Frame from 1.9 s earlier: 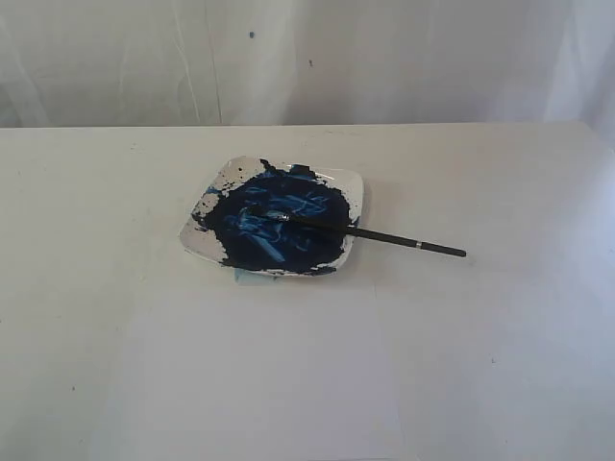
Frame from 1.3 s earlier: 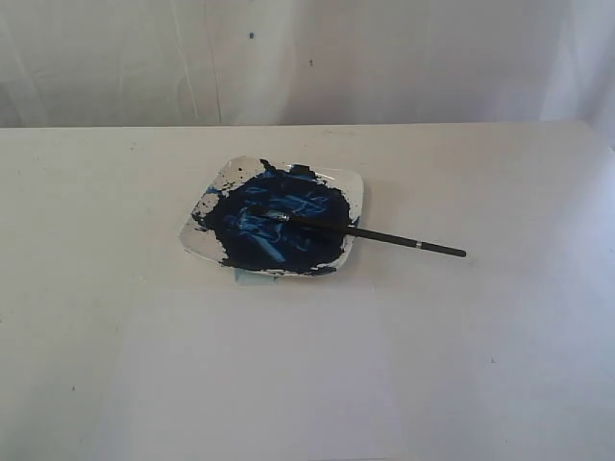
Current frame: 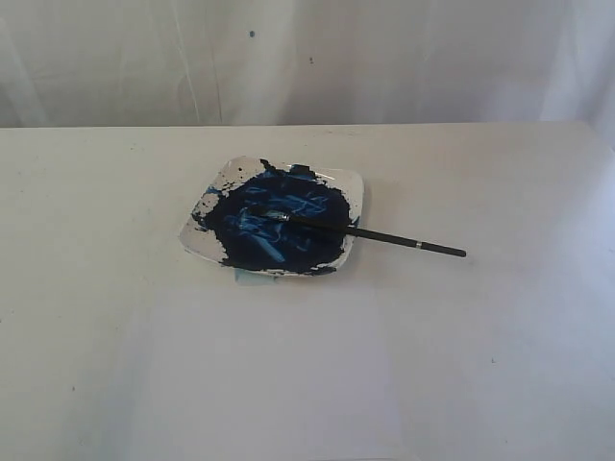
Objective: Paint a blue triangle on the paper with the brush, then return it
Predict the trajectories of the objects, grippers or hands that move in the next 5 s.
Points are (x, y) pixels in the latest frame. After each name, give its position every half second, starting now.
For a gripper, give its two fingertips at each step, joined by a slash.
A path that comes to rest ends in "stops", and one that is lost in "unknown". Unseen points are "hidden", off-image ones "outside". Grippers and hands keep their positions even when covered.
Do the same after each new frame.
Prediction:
robot's left gripper: outside outside outside (108, 96)/(109, 94) (151, 226)/(152, 224) (182, 309)/(183, 307) (170, 383)/(172, 382) (172, 387)/(174, 386) (203, 397)/(205, 396) (210, 390)/(212, 389) (204, 363)/(206, 362)

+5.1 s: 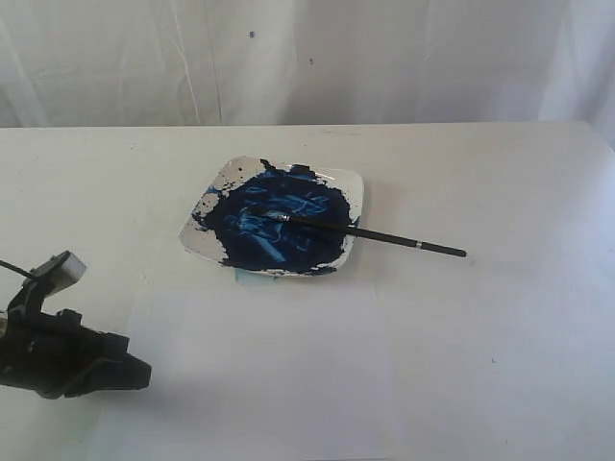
robot's right gripper: outside outside outside outside (547, 138)/(547, 138) (412, 231)/(414, 235) (411, 212)/(431, 268) (402, 206)/(426, 264) (396, 204)/(421, 264) (387, 209)/(403, 256) (390, 218)/(399, 245)

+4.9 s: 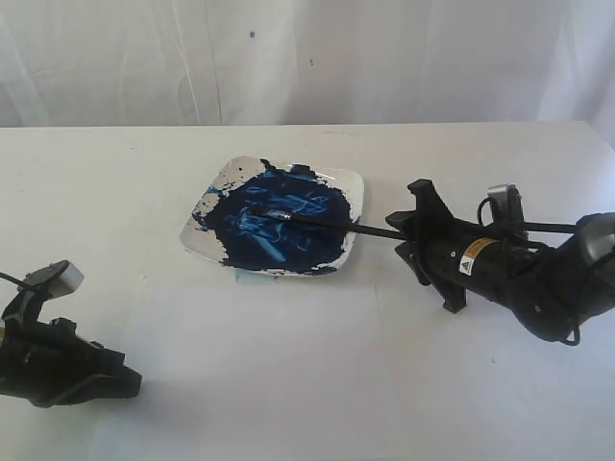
black paintbrush: (357, 229) (357, 226) (357, 223) (357, 221) (357, 221) (357, 221) (357, 221) (357, 221) (356, 217) (356, 212) (356, 211)
robot's right gripper: (390, 217)/(400, 247) (394, 210)/(400, 238) (376, 210)/(384, 239) (403, 199)/(425, 223) (405, 222)/(433, 267) (411, 198)/(428, 245) (408, 193)/(420, 236) (409, 208)/(418, 242) (410, 203)/(415, 228) (409, 211)/(411, 220) (401, 212)/(402, 217)

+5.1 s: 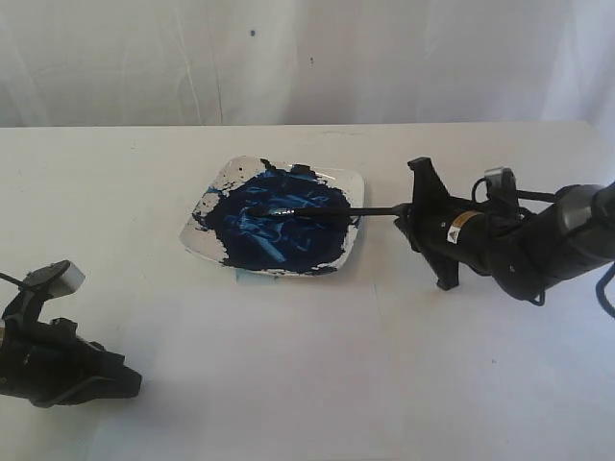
black paintbrush: (356, 211) (356, 211) (356, 211) (356, 211) (356, 211) (355, 229) (352, 217) (354, 195) (366, 158) (374, 128) (371, 111)
robot's right gripper: (396, 208)/(399, 219) (393, 167)/(409, 227) (402, 181)/(427, 229) (395, 184)/(417, 231) (394, 188)/(409, 225) (399, 203)/(402, 211) (397, 198)/(399, 205) (403, 158)/(406, 165) (407, 106)/(411, 111) (386, 82)/(392, 85) (372, 75)/(379, 76)

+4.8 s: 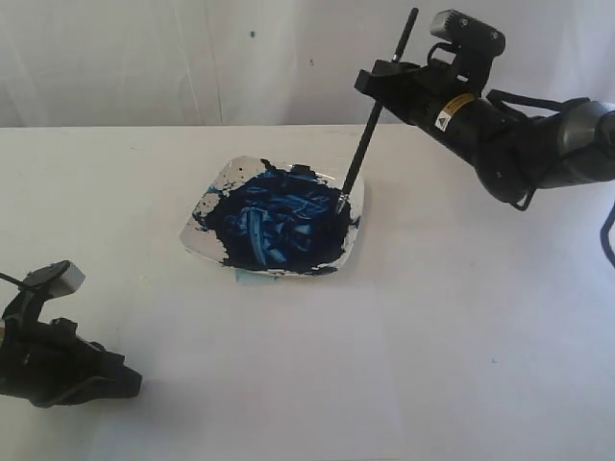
black paintbrush: (374, 119) (368, 99) (359, 83) (333, 90) (293, 124) (255, 160) (229, 204) (203, 248) (201, 263) stops
robot's right gripper: (378, 70)/(385, 72) (366, 62)/(373, 63) (366, 6)/(373, 8) (344, 11)/(350, 13) (295, 35)/(301, 38) (222, 83)/(228, 85) (183, 134)/(190, 135) (169, 166)/(176, 167) (182, 174)/(189, 176) stops

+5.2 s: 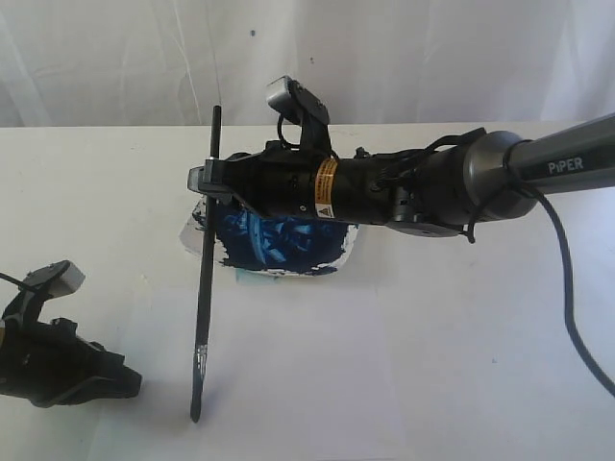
black paintbrush: (207, 264) (208, 261) (223, 250) (240, 238) (259, 226) (279, 215) (296, 205) (290, 181) (286, 196) (288, 247) (288, 273)
robot's right gripper: (187, 176)/(194, 177) (190, 173)/(197, 174) (207, 166)/(214, 168) (228, 157)/(235, 159) (249, 148)/(256, 150) (272, 139)/(278, 142) (294, 130)/(299, 133) (284, 108)/(290, 111) (274, 129)/(280, 132) (271, 174)/(276, 176) (268, 190)/(273, 192)

